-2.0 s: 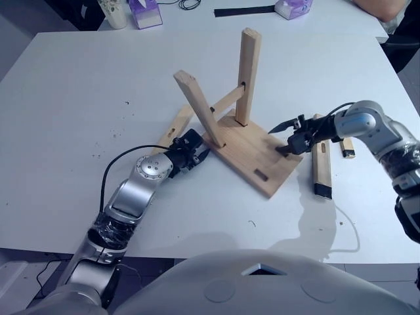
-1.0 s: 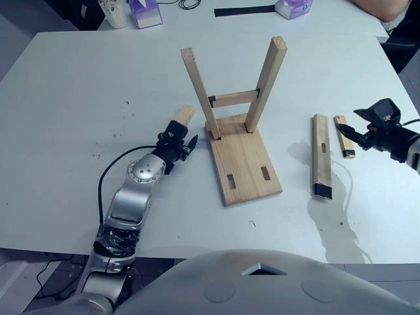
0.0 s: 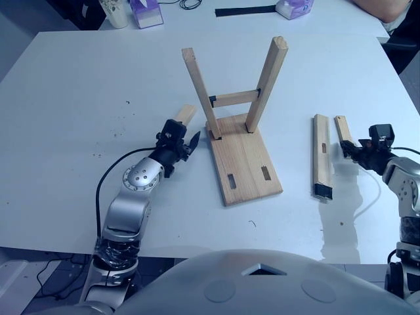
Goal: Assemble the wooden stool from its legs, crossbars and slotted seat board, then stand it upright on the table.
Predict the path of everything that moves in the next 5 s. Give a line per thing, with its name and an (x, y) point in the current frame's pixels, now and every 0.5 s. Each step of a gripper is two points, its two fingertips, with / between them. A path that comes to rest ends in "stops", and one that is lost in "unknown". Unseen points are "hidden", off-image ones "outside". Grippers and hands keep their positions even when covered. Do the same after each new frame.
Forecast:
short wooden crossbar: (345, 136) (345, 136) (349, 110) (297, 76) (260, 76) (248, 97) (245, 110) (218, 108) (118, 78) (138, 139) (155, 161)
slotted wooden leg with black tip: (169, 139) (169, 139) (169, 139) (169, 139) (169, 139) (169, 139) (169, 139) (169, 139) (169, 139) (175, 141) (184, 145)
left gripper: (178, 125)/(200, 131) (180, 121)/(202, 127) (155, 99)/(177, 110) (195, 70)/(219, 93) (235, 63)/(259, 93) (255, 77)/(274, 103) (262, 96)/(272, 113) (228, 94)/(236, 109) (124, 67)/(134, 79) (146, 131)/(151, 142) (163, 153)/(167, 165)
right gripper: (342, 141)/(342, 148) (341, 142)/(341, 148) (347, 121)/(346, 126) (312, 91)/(307, 103) (283, 90)/(279, 107) (273, 106)/(269, 125) (270, 117)/(267, 136) (266, 116)/(267, 136) (299, 117)/(292, 136) (293, 120)/(286, 139) (292, 123)/(285, 140)

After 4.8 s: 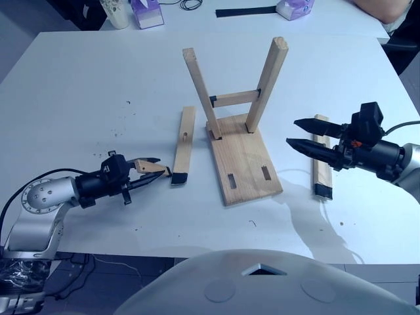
short wooden crossbar: (152, 168) (159, 150) (165, 132) (167, 129) (168, 146) (176, 160) (173, 154) (163, 142) (156, 135) (155, 133) (158, 135)
slotted wooden leg with black tip: (184, 145) (184, 145) (184, 145) (184, 145) (184, 165) (188, 178) (185, 173) (177, 160) (170, 154) stops
left gripper: (161, 159)/(165, 171) (167, 142)/(170, 155) (173, 125)/(175, 138) (175, 123)/(177, 135) (178, 140)/(178, 152) (186, 154)/(187, 166) (183, 148)/(184, 160) (172, 136)/(175, 146) (162, 136)/(170, 148) (154, 131)/(166, 146) (138, 91)/(149, 104)
right gripper: (294, 122)/(286, 140) (290, 123)/(282, 141) (285, 124)/(278, 142) (281, 126)/(274, 143) (280, 129)/(273, 146) (280, 131)/(273, 149) (281, 132)/(273, 149) (281, 133)/(273, 150) (280, 135)/(272, 152) (280, 136)/(272, 152) (284, 132)/(276, 149)

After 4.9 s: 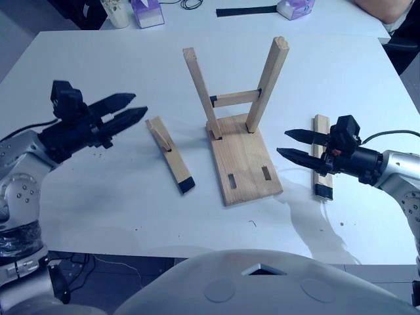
short wooden crossbar: (158, 135) (157, 136) (156, 136) (160, 137) (164, 138) (168, 137) (179, 135) (170, 132) (167, 126) (135, 92) (103, 57)
slotted wooden leg with black tip: (171, 155) (171, 155) (171, 155) (171, 155) (171, 155) (174, 154) (183, 149) (178, 149) (177, 142) (163, 105) (150, 68)
left gripper: (136, 95)/(148, 108) (144, 75)/(155, 86) (153, 55)/(163, 63) (181, 99)/(190, 109) (209, 142)/(217, 156) (195, 177)/(202, 188) (170, 179)/(175, 190) (156, 153)/(165, 164) (155, 151)/(170, 164) (145, 126)/(158, 135) (135, 100)/(147, 105)
right gripper: (284, 133)/(276, 149) (282, 132)/(274, 149) (279, 131)/(272, 148) (279, 134)/(272, 152) (279, 138)/(272, 155) (278, 141)/(271, 158) (280, 148)/(271, 164) (282, 149)/(273, 165) (281, 149)/(272, 167) (283, 145)/(274, 163) (284, 141)/(276, 159)

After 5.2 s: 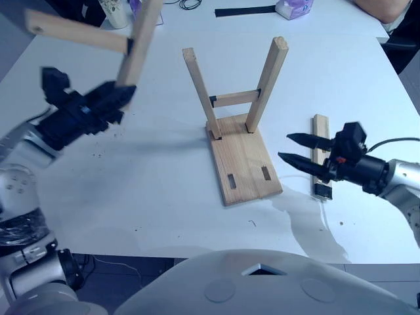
short wooden crossbar: (79, 32) (138, 42) (180, 60) (185, 86) (185, 92) (193, 86) (224, 82) (220, 101) (220, 107) stops
slotted wooden leg with black tip: (136, 47) (234, 66) (295, 87) (287, 102) (288, 102) (288, 98) (311, 96) (304, 109) (300, 114) stops
left gripper: (123, 83)/(136, 87) (177, 105)/(189, 127) (212, 125)/(223, 157) (213, 135)/(223, 164) (214, 136)/(224, 166) (209, 129)/(217, 159) (164, 91)/(174, 116) (168, 75)/(170, 100) (162, 77)/(161, 90) (164, 79)/(164, 92) (167, 81)/(167, 95)
right gripper: (287, 136)/(278, 154) (297, 111)/(287, 139) (292, 92)/(290, 130) (267, 99)/(273, 133) (265, 113)/(262, 135) (266, 108)/(261, 128) (289, 103)/(285, 122) (283, 116)/(279, 134) (281, 120)/(277, 139) stops

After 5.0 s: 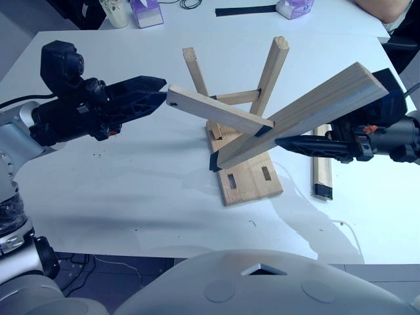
short wooden crossbar: (219, 110) (220, 113) (219, 120) (219, 116) (219, 115) (217, 117) (217, 132) (241, 140) (241, 144) (239, 154) (242, 166)
slotted wooden leg with black tip: (299, 116) (297, 119) (297, 118) (299, 115) (300, 114) (300, 114) (299, 112) (299, 124) (286, 133) (283, 145) (287, 156)
left gripper: (167, 81)/(167, 95) (169, 72)/(170, 85) (181, 83)/(182, 97) (167, 86)/(169, 98) (165, 87)/(165, 100) (170, 88)/(168, 101) (180, 106)/(184, 121) (153, 81)/(159, 88) (152, 82)/(158, 89) (153, 79)/(159, 87) (150, 86)/(156, 93)
right gripper: (280, 122)/(275, 141) (279, 124)/(274, 143) (278, 124)/(273, 143) (279, 122)/(274, 141) (280, 121)/(275, 140) (279, 122)/(274, 141) (280, 123)/(274, 144) (288, 126)/(284, 148) (282, 129)/(277, 151) (280, 138)/(275, 162) (284, 148)/(280, 174)

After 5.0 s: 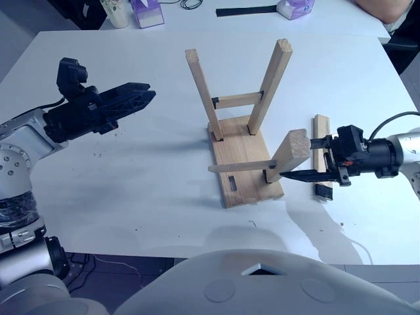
wooden stool seat with two legs and crossbar: (243, 130) (241, 129) (240, 128) (240, 128) (240, 128) (240, 128) (240, 128) (240, 128) (237, 121) (234, 113) (231, 108)
short wooden crossbar: (242, 166) (255, 164) (268, 161) (268, 223) (268, 235) (268, 235) (268, 235) (268, 235) (275, 235) (283, 231) (285, 214)
slotted wooden leg with black tip: (287, 156) (304, 157) (322, 158) (303, 210) (299, 220) (299, 220) (299, 220) (299, 220) (302, 216) (302, 208) (285, 187)
slotted wooden leg with black tip: (322, 156) (322, 156) (322, 156) (322, 156) (322, 156) (322, 156) (322, 156) (322, 156) (322, 156) (322, 153) (320, 138)
left gripper: (150, 86)/(156, 93) (154, 89)/(159, 97) (157, 92)/(163, 100) (159, 95)/(165, 104) (195, 119)/(196, 133) (239, 149)/(235, 169) (276, 179)/(266, 203) (288, 187)/(276, 209) (280, 184)/(271, 198) (266, 180)/(261, 187) (252, 174)/(248, 182)
right gripper: (284, 148)/(280, 174) (295, 153)/(292, 169) (306, 157)/(304, 165) (310, 148)/(308, 151) (320, 153)/(319, 158) (332, 163)/(331, 171) (338, 173)/(337, 184) (327, 180)/(325, 192) (324, 182)/(321, 193) (322, 180)/(318, 191) (317, 170)/(313, 182)

